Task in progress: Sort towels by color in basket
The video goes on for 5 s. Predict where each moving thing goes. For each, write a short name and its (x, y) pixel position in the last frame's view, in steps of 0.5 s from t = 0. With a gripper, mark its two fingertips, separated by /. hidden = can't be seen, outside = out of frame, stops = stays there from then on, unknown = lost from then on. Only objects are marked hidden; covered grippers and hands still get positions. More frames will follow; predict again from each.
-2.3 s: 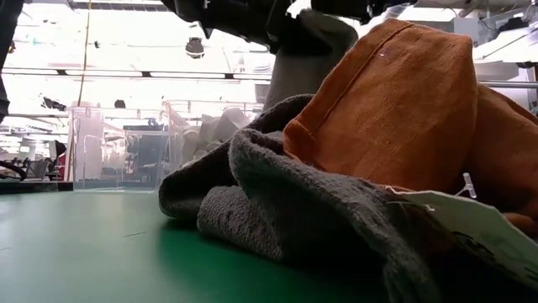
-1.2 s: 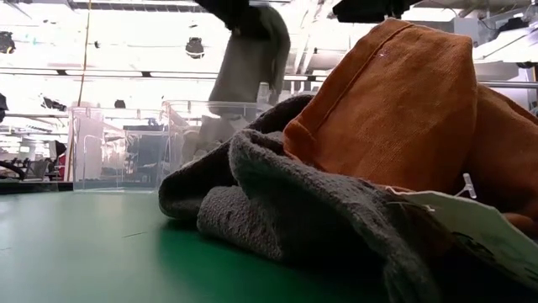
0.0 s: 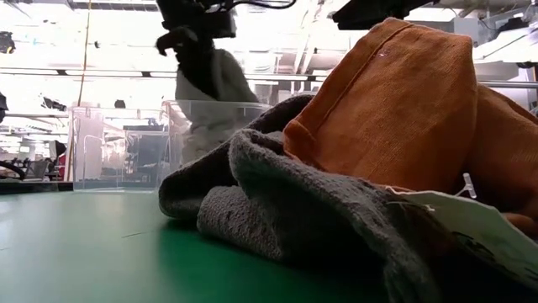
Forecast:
light grey towel: (220, 101) (220, 114) (223, 139) (223, 137) (223, 131) (224, 125) (224, 125) (224, 126) (226, 128) (230, 132) (232, 133)
robot's left gripper: (216, 97)/(215, 96) (229, 120)/(229, 120) (230, 163)/(230, 163) (237, 161)/(238, 163) (238, 132)/(239, 135) (236, 107)/(235, 104) (232, 89)/(224, 81) (239, 103)/(232, 98) (223, 134)/(219, 131) (222, 140)/(220, 136) (227, 108)/(224, 104)
robot's right gripper: (333, 19)/(337, 27) (333, 19)/(337, 27) (333, 22)/(338, 29) (333, 22)/(338, 29) (334, 25)/(339, 32) (336, 29)/(340, 35) (336, 29)/(340, 35) (336, 29)/(340, 35) (335, 28)/(340, 35) (336, 30)/(340, 36) (339, 38)/(343, 44)

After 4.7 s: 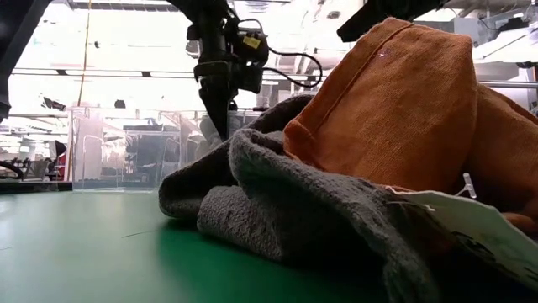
dark grey towel: (294, 192) (294, 192) (294, 192) (294, 192) (294, 192) (291, 190) (265, 145) (205, 100) (169, 58) (121, 38) (50, 38)
orange towel: (416, 135) (416, 135) (416, 135) (416, 135) (416, 135) (414, 134) (380, 142) (313, 159) (284, 167) stops
robot's left gripper: (222, 137)/(220, 133) (236, 92)/(234, 87) (251, 97)/(238, 90) (253, 135)/(233, 131) (253, 163)/(232, 164) (252, 154)/(251, 154) outside outside outside outside outside
robot's right gripper: (337, 33)/(341, 39) (343, 46)/(346, 50) (366, 42)/(359, 55) (363, 46)/(358, 58) (353, 58)/(351, 67) (351, 56)/(350, 65) (349, 53)/(348, 61) (348, 51)/(347, 60) (348, 52)/(347, 60) (348, 52)/(347, 60) (345, 46)/(343, 54)

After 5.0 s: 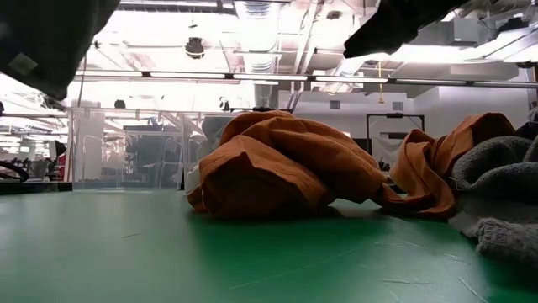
dark grey towel: (50, 38) (130, 34) (121, 42) (134, 56) (153, 70) (136, 74) (126, 89) (127, 92) (125, 102) (118, 118) (118, 128)
robot's left gripper: outside outside outside outside outside outside outside outside (129, 23)/(130, 24) (116, 68)/(116, 68) (133, 104)/(133, 104)

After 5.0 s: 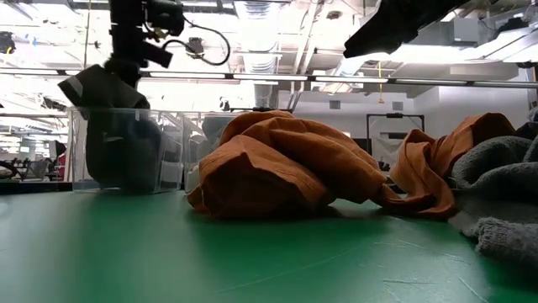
dark grey towel: (118, 128) (119, 138) (120, 148) (116, 157) (111, 160) (108, 160) stops
orange towel: (284, 167) (284, 167) (284, 167) (284, 167) (284, 167) (284, 167) (284, 167) (284, 167) (284, 167) (286, 167) (257, 147)
robot's left gripper: (133, 104)/(133, 104) (167, 98)/(167, 98) (158, 133)/(158, 133) (150, 155)/(150, 156) (135, 179)/(135, 179) (139, 165)/(133, 172) (147, 118)/(143, 124) (178, 90)/(174, 93) (232, 67)/(224, 65) (257, 143)/(245, 138) (269, 132)/(268, 131)

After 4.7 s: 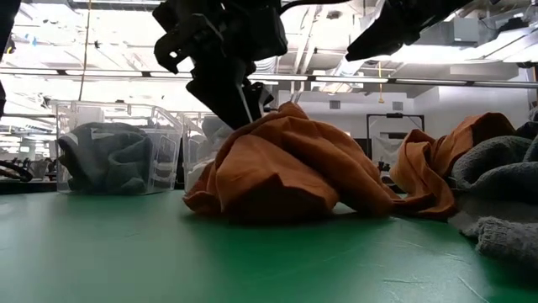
orange towel: (287, 167) (237, 134) (187, 100) (137, 66) (129, 110) (118, 133) (119, 128) (115, 130) (109, 130) stops
robot's left gripper: (264, 143)/(252, 137) (274, 87)/(274, 86) outside (150, 33)/(150, 33) (140, 89)/(140, 89) (118, 143)/(118, 144) (141, 107)/(140, 109) (160, 112)/(161, 116) (150, 144)/(151, 146) (171, 81)/(171, 78) (192, 72)/(184, 68)
robot's right gripper: (348, 50)/(346, 58) (348, 51)/(346, 58) (347, 48)/(344, 56) (345, 46)/(343, 54) (346, 46)/(343, 54) (345, 46)/(343, 54) (346, 46)/(343, 54) (346, 45)/(344, 53) (346, 46)/(344, 54) (348, 49)/(346, 57) (381, 56)/(372, 71)

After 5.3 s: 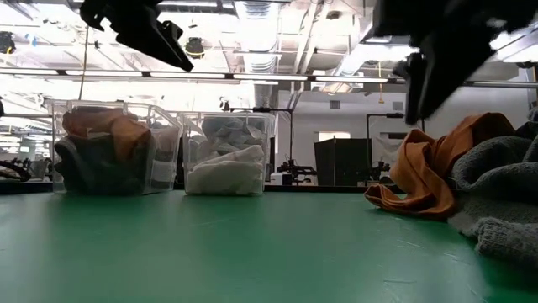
orange towel: (441, 167) (410, 134) (360, 71) (309, 26) (292, 24) (279, 19) (245, 32) (155, 83) (142, 131) (139, 132) (136, 134)
grey waffle-weave towel: (504, 192) (498, 195) (488, 199) stops
robot's left gripper: (190, 67)/(180, 64) (181, 73)/(170, 70) (202, 51)/(194, 47) (244, 5)/outside (275, 12)/(277, 3) (288, 5)/outside (244, 12)/(245, 12) (150, 77)/(150, 77) (135, 133)/(134, 134) (137, 172)/(135, 173) (136, 145)/(129, 151)
robot's right gripper: (424, 121)/(410, 127) (432, 202)/(431, 202) (341, 59)/(341, 59) (306, 2)/(307, 2) outside outside outside outside/(310, 3) outside outside outside

